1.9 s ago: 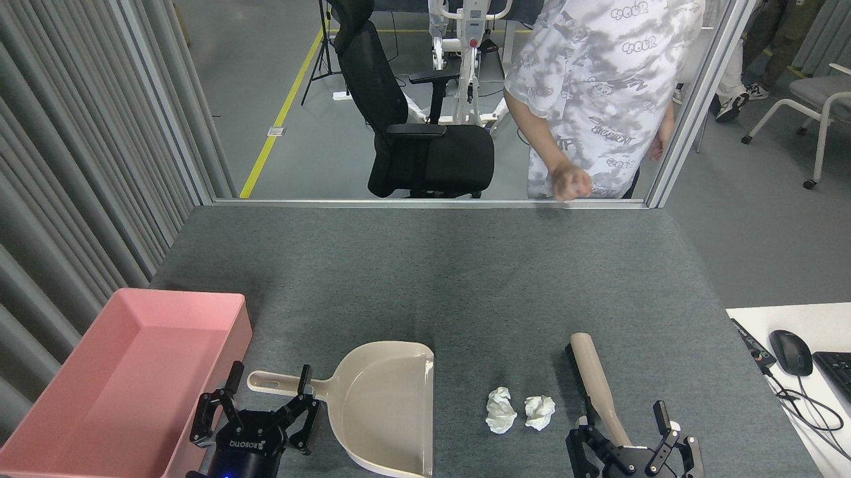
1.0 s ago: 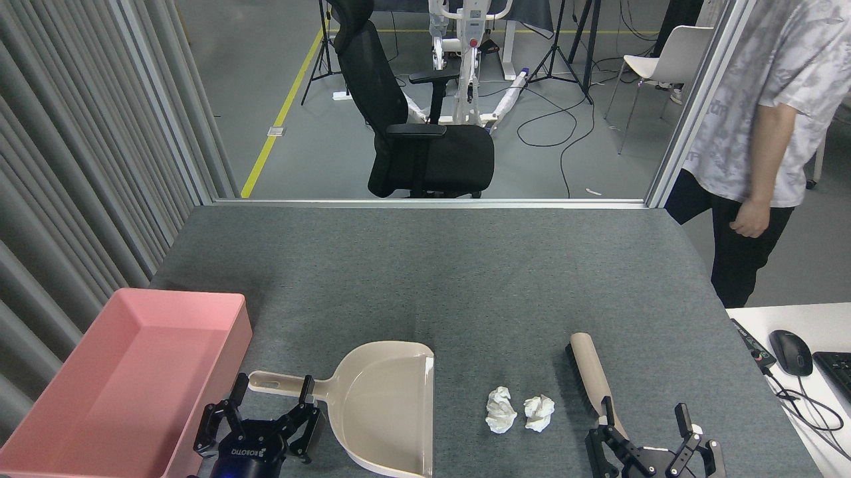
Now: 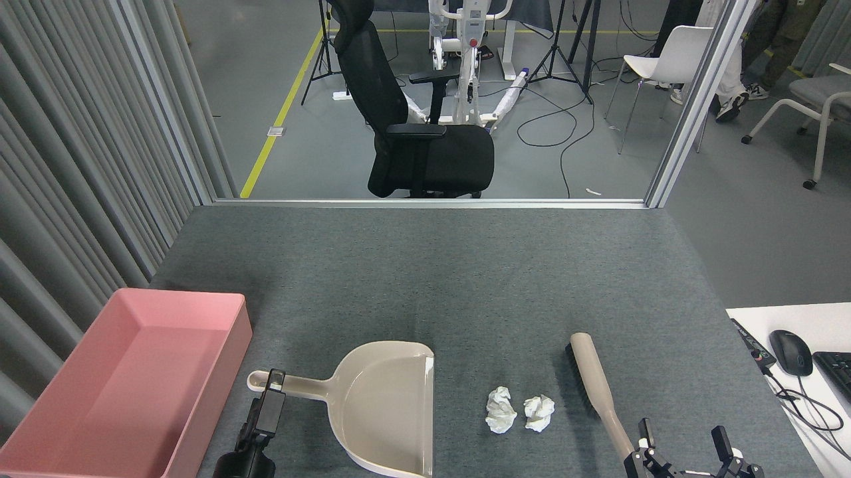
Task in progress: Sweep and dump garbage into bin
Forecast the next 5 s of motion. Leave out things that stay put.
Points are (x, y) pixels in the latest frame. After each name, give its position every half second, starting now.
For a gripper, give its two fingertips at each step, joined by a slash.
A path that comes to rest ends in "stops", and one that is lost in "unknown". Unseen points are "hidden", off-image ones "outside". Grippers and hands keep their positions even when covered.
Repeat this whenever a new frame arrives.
beige hand brush: (601, 401) (601, 401) (601, 401) (601, 401) (601, 401) (601, 401) (601, 401) (601, 400) (602, 400) (602, 401) (598, 423)
robot's left gripper: (258, 400)/(274, 372) (259, 383)/(274, 355) (259, 375)/(272, 349) (259, 371)/(270, 351) (263, 359)/(268, 353) stops
robot's right gripper: (719, 428)/(649, 420) (719, 430)/(649, 423) (718, 434)/(648, 427) (719, 435)/(650, 427) (719, 447)/(649, 439) (706, 455)/(639, 448) (678, 465)/(614, 457) (659, 444)/(600, 436) (635, 448)/(617, 446) (628, 450)/(624, 450) (633, 477)/(633, 477)

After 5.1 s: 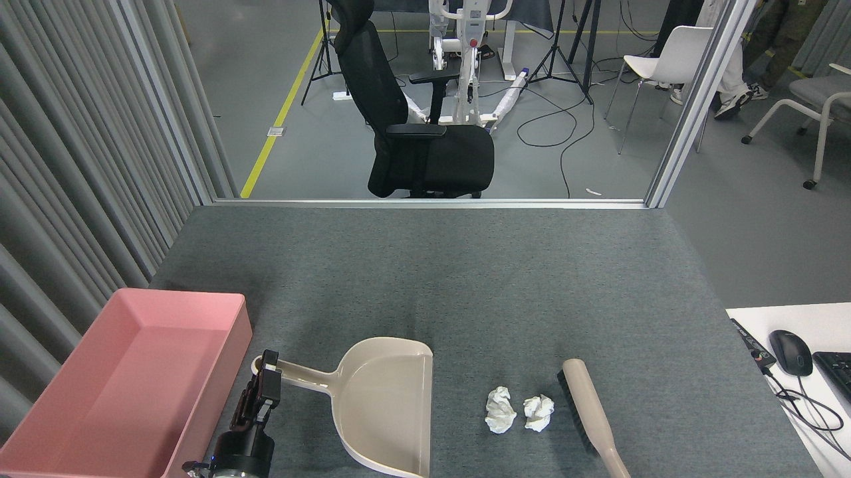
beige hand brush: (597, 432) (543, 438) (430, 428) (445, 391) (443, 418) (421, 424) (490, 401) (604, 398) (621, 421) stops
crumpled white paper ball: (500, 410) (479, 410) (359, 389) stops
crumpled white paper ball: (539, 412) (507, 415) (396, 418) (399, 416) (399, 416) (383, 416) stops
robot's right gripper: outside outside outside (474, 457)/(474, 457) outside (449, 476)/(449, 476) (504, 445)/(504, 445) (646, 451)/(645, 450) (695, 476)/(636, 472) outside/(670, 470) outside/(682, 470)

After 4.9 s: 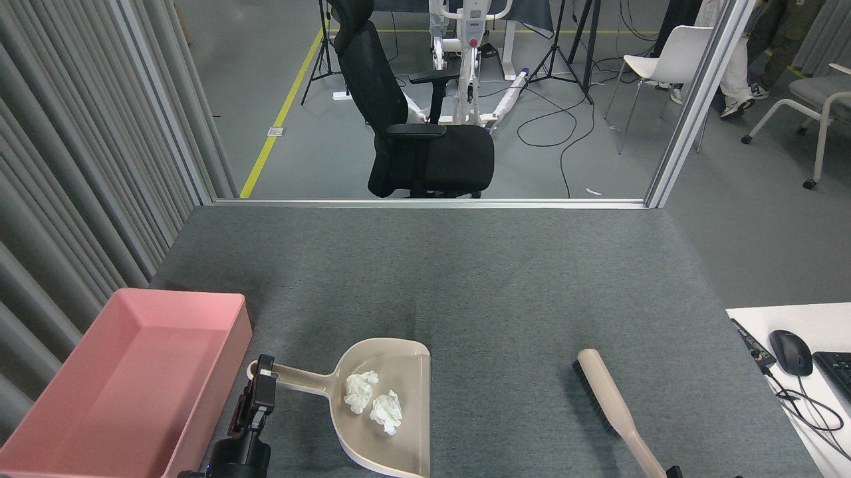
beige dustpan: (366, 401) (356, 394) (346, 379) (301, 362) (216, 348) (131, 334) (62, 326) (40, 325) (60, 328) (74, 330) (77, 298)
crumpled white paper ball: (359, 390) (348, 382) (340, 368) (295, 354) (212, 342) (126, 327) (83, 328) (126, 370) (172, 410) stops
crumpled white paper ball: (386, 412) (376, 404) (368, 388) (324, 373) (240, 359) (157, 344) (137, 359) (178, 395) (186, 404) stops
robot's left gripper: (259, 360)/(260, 359) (245, 355)/(246, 354) (227, 348)/(227, 347) (179, 344)/(178, 341) (78, 331)/(76, 327) outside outside outside outside outside outside
robot's right gripper: outside/(680, 470) outside/(683, 470) outside/(680, 475) outside outside outside outside outside outside/(703, 475) (767, 437)/(702, 435) (764, 438)/(700, 436)

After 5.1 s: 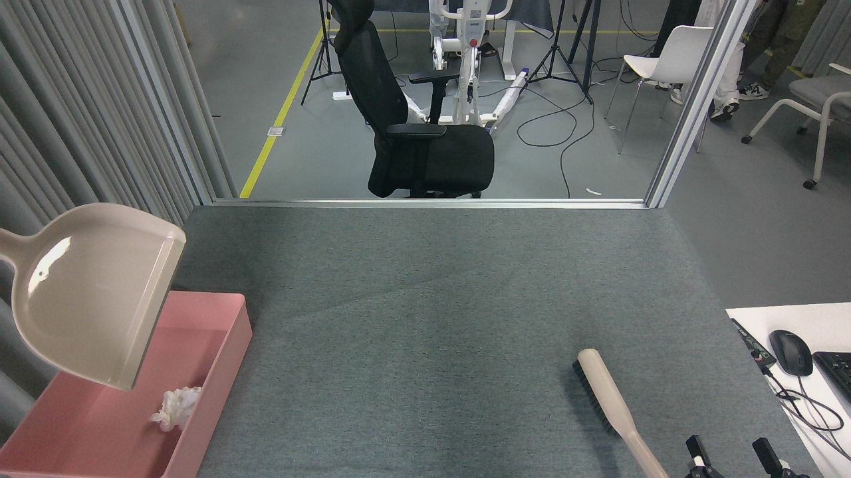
beige dustpan: (78, 288) (173, 302) (288, 357) (387, 397) (414, 415) (394, 414) (387, 417) stops
robot's left gripper: outside (13, 201)/(13, 197) (171, 271)/(171, 267) (286, 321)/(289, 318) (311, 350)/(314, 345) (282, 367)/(285, 359) (262, 388)/(277, 353) (243, 394)/(268, 364) (206, 367)/(253, 358) (163, 340)/(228, 341) (166, 346)/(232, 353)
robot's right gripper: (764, 440)/(700, 438) (761, 442)/(697, 439) (749, 447)/(686, 443) (750, 440)/(685, 437) (750, 430)/(685, 426) (749, 429)/(685, 426) (750, 430)/(685, 427) (752, 432)/(687, 428) (750, 426)/(684, 423) (680, 419)/(620, 416) (668, 417)/(606, 418)

